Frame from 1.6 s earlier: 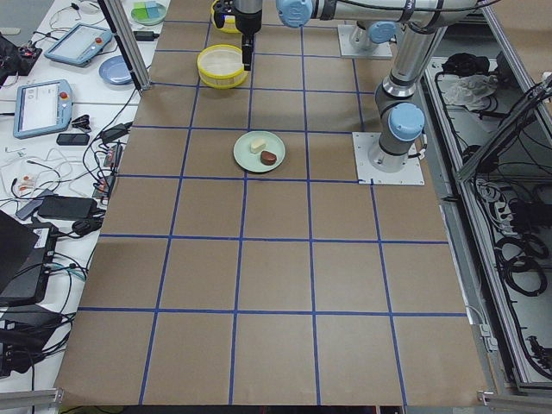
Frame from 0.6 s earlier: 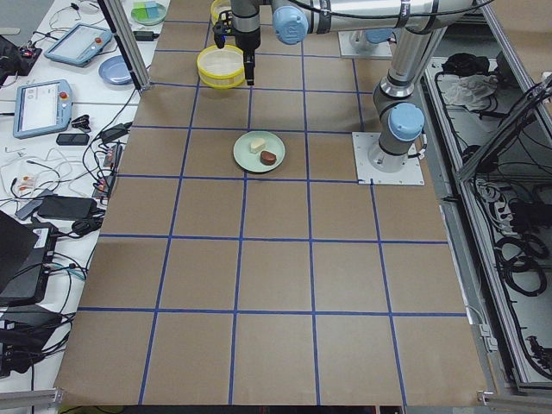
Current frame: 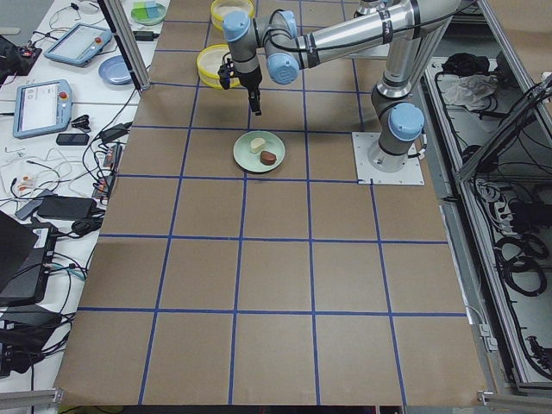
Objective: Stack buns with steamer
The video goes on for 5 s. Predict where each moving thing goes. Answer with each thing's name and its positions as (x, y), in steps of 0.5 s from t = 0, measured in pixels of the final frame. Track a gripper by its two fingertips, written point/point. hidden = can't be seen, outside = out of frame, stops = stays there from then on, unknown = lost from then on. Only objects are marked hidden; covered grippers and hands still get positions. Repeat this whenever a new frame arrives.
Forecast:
pale cream bun: (257, 145) (257, 145) (257, 145) (256, 145) (256, 146) (252, 142) (236, 123) (221, 97) hidden hidden hidden
robot's left gripper: (259, 113)/(258, 94) (257, 130)/(257, 112) (257, 142)/(259, 125) (258, 150)/(259, 132) (254, 153)/(254, 137) (249, 148)/(249, 145) (233, 135)/(233, 133) (219, 102)/(218, 101) (216, 66)/(216, 65) (218, 67)/(218, 65) (223, 69)/(219, 63)
robot's right gripper: outside outside outside (235, 3)/outside (237, 5)/outside (237, 6)/(235, 0) (236, 4)/(235, 3) (235, 2)/(235, 2) outside outside outside

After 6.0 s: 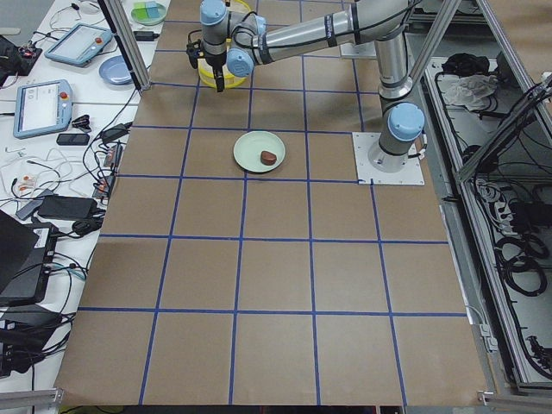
brown bun: (268, 158) (268, 158) (268, 158) (268, 158) (268, 158) (266, 156) (251, 144) (238, 130) (228, 103) (219, 77) (217, 63)
yellow steamer tray: (229, 18) (225, 29) (221, 40) (219, 47) (220, 50) stops
robot's left gripper: (220, 89)/(215, 71) (227, 122)/(231, 106) (245, 150)/(253, 133) (257, 160)/(265, 143) (259, 163)/(266, 148) (260, 157)/(261, 154) (244, 146)/(245, 144) (232, 135)/(232, 134) (223, 117)/(223, 116) (211, 77)/(210, 75) (209, 51)/(208, 49)
robot's right gripper: (229, 6)/(229, 5) (228, 18)/(228, 16) (228, 29)/(229, 28) (231, 38)/(232, 37) stops

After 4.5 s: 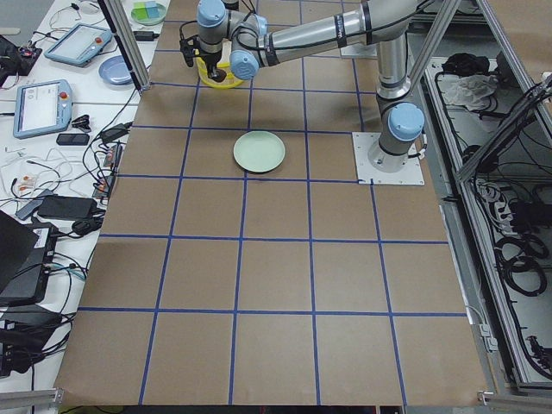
brown bun: (218, 75) (217, 62) (216, 54) (213, 56) stops
robot's left gripper: (210, 74)/(209, 73) (209, 50)/(208, 49) (214, 50)/(213, 48) (216, 54)/(210, 39) (219, 59)/(216, 37) (224, 76)/(228, 58) (243, 83)/(247, 66) (263, 75)/(266, 58) (269, 73)/(272, 56) stops
robot's right gripper: (232, 41)/(233, 40) (230, 41)/(234, 36) (233, 23)/(241, 13) (244, 0)/outside outside outside outside outside outside stops

